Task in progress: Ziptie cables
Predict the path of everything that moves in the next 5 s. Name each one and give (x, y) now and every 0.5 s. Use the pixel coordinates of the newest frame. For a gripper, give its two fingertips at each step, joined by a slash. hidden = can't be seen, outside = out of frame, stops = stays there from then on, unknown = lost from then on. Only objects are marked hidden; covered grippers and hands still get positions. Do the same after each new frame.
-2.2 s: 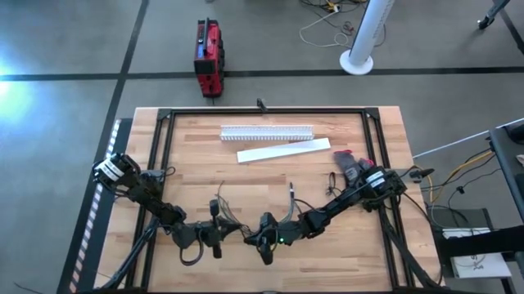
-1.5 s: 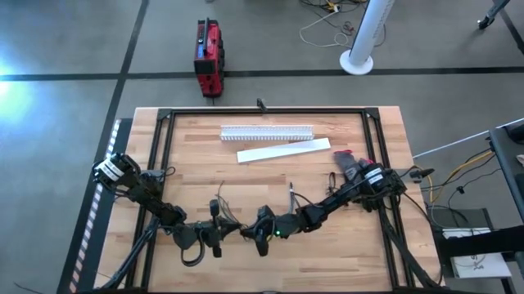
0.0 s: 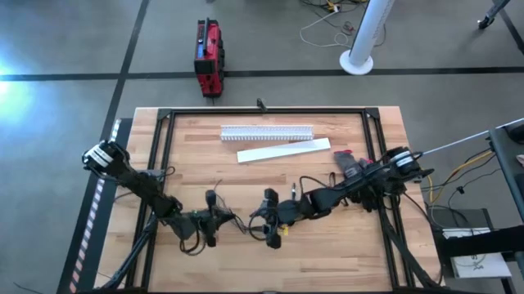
right gripper: (250, 215)/(248, 229) (259, 221)/(260, 236) (264, 220)/(267, 233) (272, 218)/(276, 230) (273, 217)/(277, 230) (269, 220)/(274, 233) (257, 220)/(262, 234) (243, 221)/(247, 234) (235, 219)/(241, 231) (240, 214)/(247, 225) (253, 206)/(260, 218)

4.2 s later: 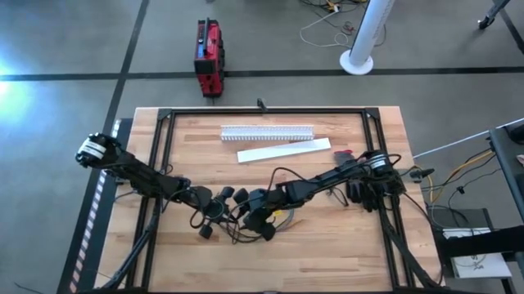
left gripper: (237, 221)/(237, 224) (237, 215)/(237, 219) (236, 208)/(238, 214) (236, 201)/(238, 209) (234, 214)/(237, 221) (232, 228)/(235, 234) (238, 227)/(241, 232) (245, 229)/(247, 234) (259, 233)/(260, 237) (278, 237)/(277, 239) (284, 238)/(284, 241)
right gripper: (232, 218)/(239, 229) (245, 211)/(252, 222) (258, 203)/(265, 215) (271, 196)/(278, 208) (269, 203)/(274, 214) (267, 210)/(271, 220) (281, 213)/(286, 224) (287, 215)/(292, 225) stops

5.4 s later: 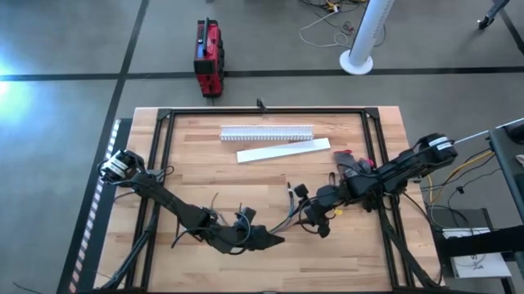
left gripper: (285, 238)/(284, 241) (279, 241)/(278, 244) (273, 233)/(273, 235) (246, 229)/(244, 234) (242, 230)/(238, 238) (244, 231)/(242, 238) (245, 231)/(242, 238) (245, 231)/(243, 237) (247, 231)/(245, 236) (245, 231)/(244, 235) (242, 232)/(240, 235)
right gripper: (289, 216)/(294, 224) (289, 216)/(293, 224) (286, 215)/(291, 222) (283, 208)/(287, 217) (282, 208)/(287, 218) (282, 208)/(287, 218) (282, 211)/(287, 220) (279, 213)/(284, 223) (272, 215)/(275, 223) (259, 215)/(264, 223) (250, 216)/(256, 223)

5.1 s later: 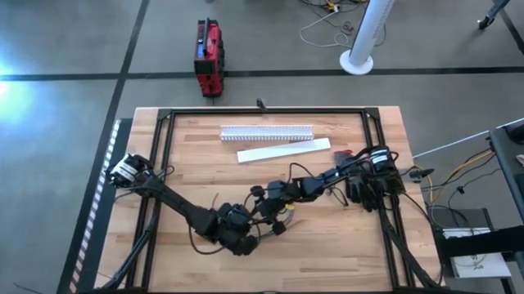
black zip tie: hidden hidden (239, 224) (239, 222) (239, 222) (239, 222) (239, 222) (237, 221) (238, 217) (242, 211) (241, 210)
left gripper: (241, 232)/(239, 235) (237, 232)/(235, 235) (235, 230)/(234, 232) (234, 229)/(234, 231) (234, 229)/(233, 231) (234, 229)/(233, 231) (234, 229)/(233, 231) (233, 229)/(232, 231) (228, 230)/(228, 232) (224, 230)/(224, 233) (221, 231)/(220, 233)
right gripper: (249, 216)/(255, 223) (242, 216)/(247, 223) (240, 211)/(245, 220) (240, 209)/(244, 218) (240, 211)/(244, 220) (241, 213)/(244, 221) (241, 215)/(243, 220) (240, 216)/(241, 217) (246, 206)/(247, 208) (260, 189)/(262, 190) (266, 201)/(271, 205)

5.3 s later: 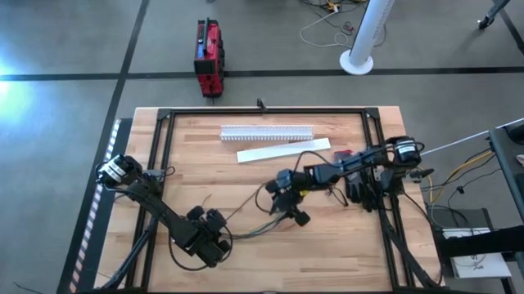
bundle of multicoloured cables: (247, 229) (245, 231) (244, 232) (243, 233) (242, 234) (243, 236) (244, 239) (243, 240) (245, 247) stops
black zip tie: (238, 209) (237, 213) (237, 214) (237, 215) (237, 216) (238, 218) (239, 220) (239, 221) (239, 221) (241, 223) (243, 226)
left gripper: (219, 231)/(219, 234) (218, 233)/(217, 235) (218, 234)/(217, 236) (217, 234)/(216, 237) (217, 235)/(216, 238) (217, 237)/(217, 239) (218, 238)/(217, 240) (218, 238)/(217, 241) (218, 239)/(217, 242) (219, 241)/(218, 243) (220, 243)/(219, 246)
right gripper: (269, 213)/(276, 220) (271, 211)/(276, 220) (273, 208)/(278, 215) (275, 205)/(280, 210) (277, 202)/(282, 205) (278, 207)/(283, 212) (279, 213)/(284, 219) (267, 222)/(273, 232) (269, 232)/(277, 238) (290, 217)/(295, 223) (299, 226)/(304, 232)

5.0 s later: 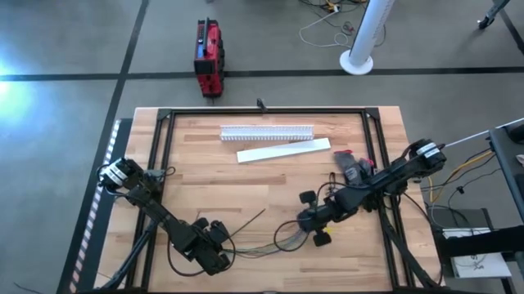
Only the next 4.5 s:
right gripper: (299, 226)/(304, 232) (304, 229)/(308, 234) (303, 231)/(312, 243) (297, 244)/(305, 258) (291, 246)/(299, 261) (285, 233)/(289, 245) (286, 234)/(287, 243) (285, 239)/(287, 253) (271, 243)/(275, 261) (257, 254)/(260, 270)

